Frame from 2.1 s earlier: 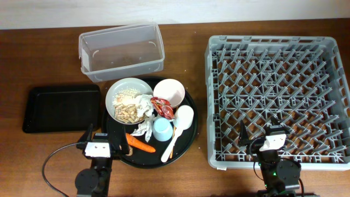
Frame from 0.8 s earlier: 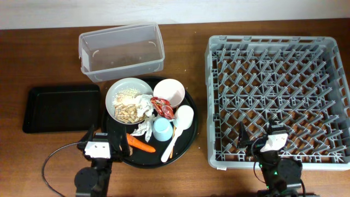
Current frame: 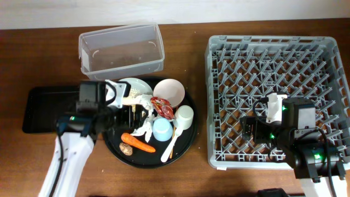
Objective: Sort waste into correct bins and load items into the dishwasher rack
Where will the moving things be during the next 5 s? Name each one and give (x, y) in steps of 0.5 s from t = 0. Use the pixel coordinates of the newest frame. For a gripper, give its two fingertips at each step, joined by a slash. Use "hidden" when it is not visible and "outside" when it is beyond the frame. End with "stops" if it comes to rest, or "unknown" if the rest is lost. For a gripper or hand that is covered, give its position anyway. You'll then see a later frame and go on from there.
red wrapper: (162, 107) (166, 108) (130, 45) (111, 55) (96, 62) stops
large crumpled white napkin: (144, 105) (144, 105) (144, 105) (144, 105) (144, 105) (145, 104) (142, 92) (126, 34) (111, 59) (108, 64) (108, 64)
robot's left gripper: (122, 112)/(146, 114) (157, 99)/(161, 99) (120, 41)/(120, 41) (92, 47)/(120, 45) (128, 102)/(153, 103) (135, 112)/(149, 113) (141, 111)/(141, 111) (122, 46)/(122, 46) (118, 76)/(144, 75) (135, 123)/(155, 119) (140, 128)/(153, 125)
robot's right gripper: (241, 120)/(269, 119) (241, 122)/(269, 120) (241, 122)/(269, 121) (240, 124)/(268, 122) (240, 126)/(268, 125) stops

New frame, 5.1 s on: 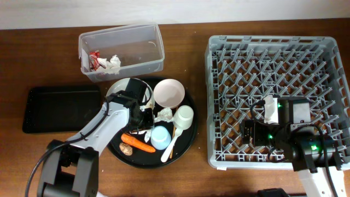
long crumpled white napkin: (145, 130) (146, 129) hidden hidden (146, 60) stops
white cup: (184, 117) (184, 117) (184, 117) (184, 117) (184, 117) (184, 117) (184, 117) (184, 117) (198, 110) (238, 97) (334, 125)
robot's left gripper: (142, 127)/(151, 125) (138, 74)/(138, 74) (109, 50)/(129, 44) (108, 50)/(134, 52) (118, 47)/(144, 52) (113, 113)/(140, 109) (95, 127)/(123, 118) (80, 132)/(107, 117) stops
robot's right gripper: (240, 127)/(268, 126) (240, 127)/(268, 126) (240, 127)/(268, 126) (240, 127)/(268, 126) (240, 127)/(268, 126) (240, 127)/(268, 127) (235, 132)/(263, 130) (179, 117)/(202, 107) (175, 120)/(188, 114) (240, 87)/(258, 88) (337, 113)/(349, 127)

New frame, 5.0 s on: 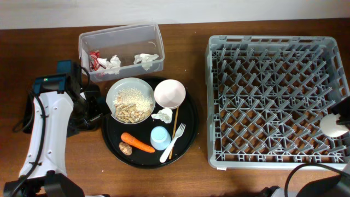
white cup: (334, 125) (323, 134) (323, 136) (323, 136) (323, 136) (323, 136) (323, 136) (323, 136) (323, 136) (323, 136) hidden
light blue cup: (161, 137) (161, 137) (161, 137) (162, 138) (187, 127) (300, 85) (333, 101) (328, 104) (328, 103) (328, 103) hidden
pink bowl: (170, 94) (170, 94) (170, 94) (170, 94) (170, 94) (170, 94) (170, 94) (170, 94) (170, 94) (194, 87) (265, 66)
robot's right gripper: (337, 113)/(349, 127) (318, 115)/(337, 138) (198, 117)/(222, 108) (149, 143)/(169, 128) (157, 134)/(170, 125) (317, 78)/(334, 87) (332, 93)/(346, 104) (307, 75)/(330, 89) (175, 86)/(193, 79) (183, 89)/(183, 89) (270, 45)/(270, 45)

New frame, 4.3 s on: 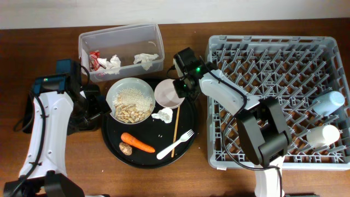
small crumpled white napkin: (164, 115) (166, 113) (168, 112) (168, 111) (168, 111) (168, 111) (168, 112) (167, 113) (157, 93) hidden hidden
pink bowl: (170, 94) (241, 73) (313, 52) (322, 52) (300, 61) (293, 73) hidden hidden hidden hidden hidden
robot's left gripper: (80, 129)/(106, 114) (80, 129)/(106, 114) (80, 129)/(106, 114) (80, 129)/(106, 114) (80, 128)/(106, 114) (80, 128)/(106, 113) (121, 104)/(148, 98) (172, 111)/(180, 111) (143, 66)/(148, 66) (116, 41)/(135, 36) (121, 71)/(140, 68)
robot's right gripper: (179, 90)/(186, 87) (208, 59)/(208, 59) (347, 45)/(347, 45) (330, 50)/(330, 51) (292, 64)/(300, 62) (264, 68)/(296, 69) (223, 92)/(251, 93) (251, 95)/(281, 100) stops

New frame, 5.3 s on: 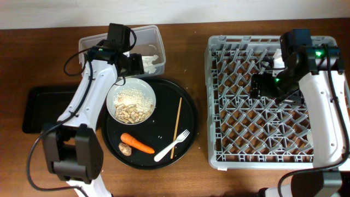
grey plate: (131, 101) (131, 101) (131, 101) (131, 101) (131, 101) (129, 103) (127, 106) (125, 109) (121, 112) (105, 108) (85, 99)
rice and peanut shell scraps: (132, 107) (132, 107) (132, 107) (132, 107) (132, 107) (131, 109) (129, 112) (127, 116) (124, 119) (107, 114) (86, 105)
white plastic fork: (172, 145) (172, 145) (172, 145) (172, 145) (172, 145) (170, 148) (168, 150) stops
wooden chopstick: (176, 128) (176, 128) (176, 128) (176, 128) (176, 128) (174, 131) (172, 133) stops
orange carrot: (137, 144) (137, 144) (137, 144) (137, 144) (137, 144) (135, 147) (134, 150) (133, 153) stops
brown walnut-like lump: (125, 149) (125, 149) (125, 149) (125, 149) (125, 149) (123, 153) (121, 156) (121, 160) stops
round black tray: (150, 123) (150, 123) (150, 123) (150, 123) (150, 123) (148, 126) (146, 129) (144, 131) stops
robot's left gripper: (119, 71)/(139, 68) (113, 114)/(136, 111) (80, 116)/(104, 108) (129, 88)/(152, 85) (150, 91)/(168, 91) (151, 96)/(163, 96) (146, 112)/(151, 112) (145, 113)/(145, 113) (145, 117)/(145, 117) (134, 116)/(134, 116) (110, 99)/(110, 99)
robot's right gripper: (251, 95)/(281, 100) (251, 100)/(282, 105) (191, 113)/(218, 104) (229, 102)/(259, 103) (244, 103)/(275, 105) stops

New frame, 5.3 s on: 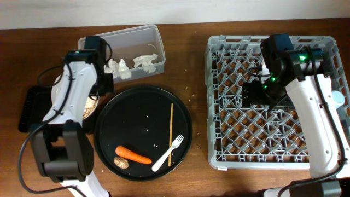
grey plate: (75, 97) (75, 95) (73, 92) (69, 86) (76, 83) (109, 97) (153, 122) (153, 125) (153, 125) (153, 125) (153, 130)
rice and peanut shell scraps: (78, 103) (75, 109) (73, 114) (74, 114) (75, 113) (75, 113) (75, 113) (75, 113) hidden hidden hidden
robot's left gripper: (100, 93)/(100, 93) (88, 86)/(88, 86) (83, 82)/(83, 82) (67, 77)/(67, 77) (65, 80)/(65, 80) (150, 100)/(150, 100) (168, 129)/(170, 130) (149, 124)/(156, 125) (97, 126)/(110, 121) stops
robot's right gripper: (246, 104)/(276, 107) (246, 104)/(276, 107) (246, 105)/(276, 107) (246, 105)/(276, 107) (246, 105)/(276, 107) (246, 105)/(276, 107) (246, 105)/(277, 107) (246, 106)/(277, 108) (181, 113)/(206, 102) (171, 125)/(184, 119) (174, 121)/(175, 121)

